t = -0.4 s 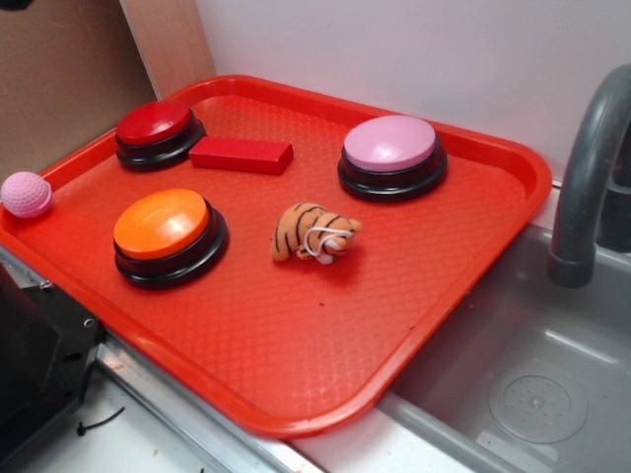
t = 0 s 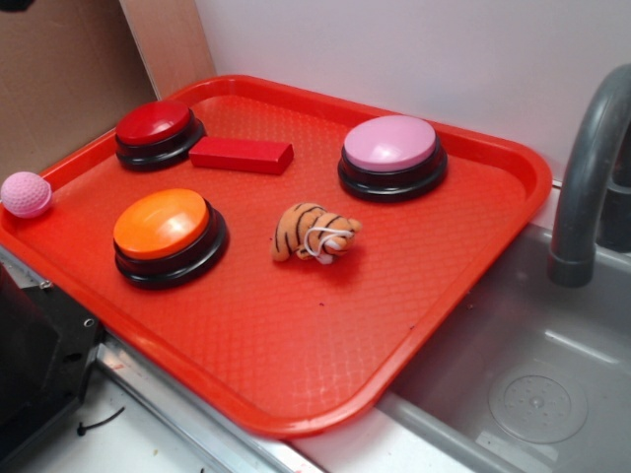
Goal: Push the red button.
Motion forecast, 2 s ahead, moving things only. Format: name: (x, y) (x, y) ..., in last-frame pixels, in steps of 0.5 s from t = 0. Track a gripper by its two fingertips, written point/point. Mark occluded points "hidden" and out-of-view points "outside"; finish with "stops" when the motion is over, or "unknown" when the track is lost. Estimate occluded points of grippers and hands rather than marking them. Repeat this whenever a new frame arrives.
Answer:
robot's right gripper: outside/(31, 8) (87, 71)/(148, 74) (110, 97)/(173, 100) (122, 125)/(183, 130) (129, 131)/(189, 137)

